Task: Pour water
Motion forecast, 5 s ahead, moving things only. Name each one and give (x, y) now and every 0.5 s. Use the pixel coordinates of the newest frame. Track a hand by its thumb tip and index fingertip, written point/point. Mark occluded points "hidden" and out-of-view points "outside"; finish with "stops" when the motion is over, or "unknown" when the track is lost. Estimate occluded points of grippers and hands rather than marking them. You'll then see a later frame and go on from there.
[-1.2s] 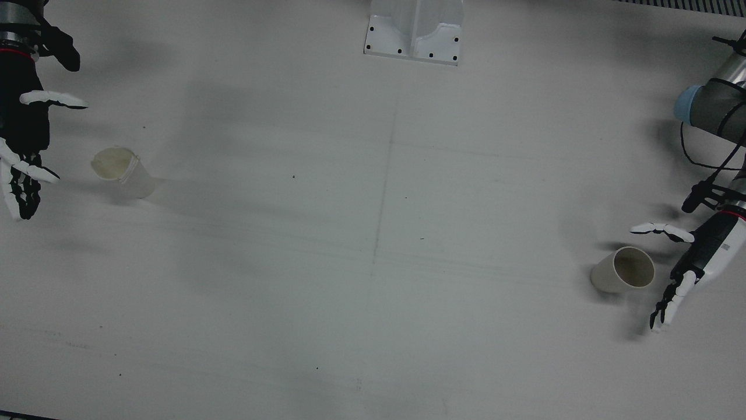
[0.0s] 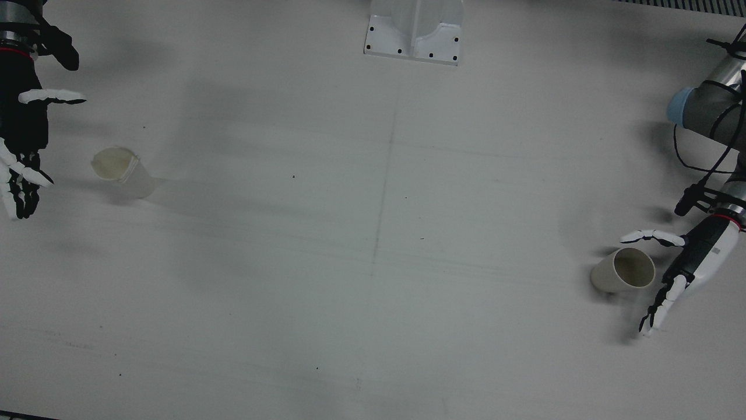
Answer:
crumpled white paper cup: (122, 171) (122, 171) (122, 171) (122, 171) (122, 171) (122, 171) (122, 171) (122, 171) (122, 171) (122, 171) (113, 157)
round beige cup: (624, 270) (623, 269) (617, 266) (611, 264) (610, 256) (617, 248) (626, 239) (634, 234) (642, 230) (651, 227) (648, 221)
left robot hand: (85, 99)/(52, 184) (83, 91)/(44, 188) (80, 87)/(39, 191) (78, 84)/(34, 194) (76, 84)/(28, 194) (70, 108)/(31, 194) (63, 137)/(36, 195) (74, 150)/(50, 197) (102, 148)/(71, 200) (129, 146)/(92, 203) (126, 133)/(95, 184)
right robot hand: (620, 240)/(652, 328) (611, 243)/(640, 330) (602, 241)/(617, 317) (592, 239)/(594, 303) (582, 236)/(590, 268) (586, 231)/(596, 256) (594, 226)/(604, 248) (601, 222)/(612, 243) (609, 219)/(622, 239) (617, 217)/(631, 235) (614, 211)/(628, 230)

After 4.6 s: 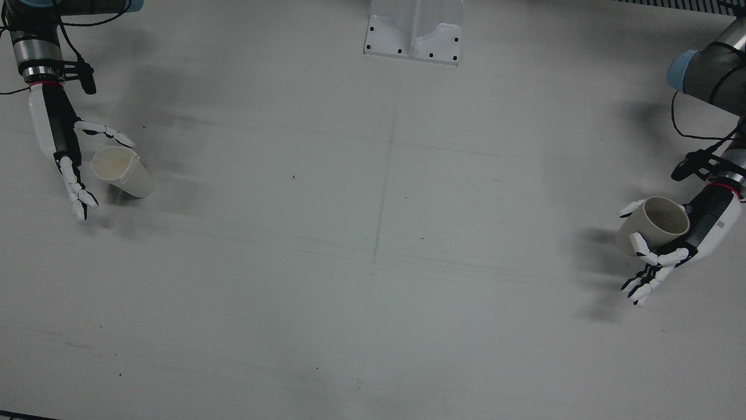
crumpled white paper cup: (122, 171) (110, 153) (98, 134) (88, 113) (85, 88) (144, 88) (302, 130) (348, 157) (146, 151) (30, 160) (14, 184)
round beige cup: (653, 226) (647, 220) (641, 214) (617, 208) (532, 203) (480, 201) (479, 201) (497, 206) (557, 218) (611, 228) (658, 235)
left robot hand: (135, 146)/(97, 204) (123, 129)/(95, 178) (112, 112)/(93, 152) (102, 91)/(92, 123) (99, 56)/(93, 84) (159, 55)/(158, 83) (319, 107)/(326, 141) (368, 139)/(375, 175) (170, 128)/(154, 155) (63, 123)/(35, 145) outside
right robot hand: (619, 216)/(633, 234) (613, 210)/(627, 228) (607, 203)/(620, 222) (589, 196)/(595, 216) (529, 187)/(507, 211) (491, 181)/(452, 208) (490, 182)/(451, 208) (502, 187)/(470, 213) (542, 202)/(533, 226) (583, 214)/(590, 237) (627, 222)/(638, 244)

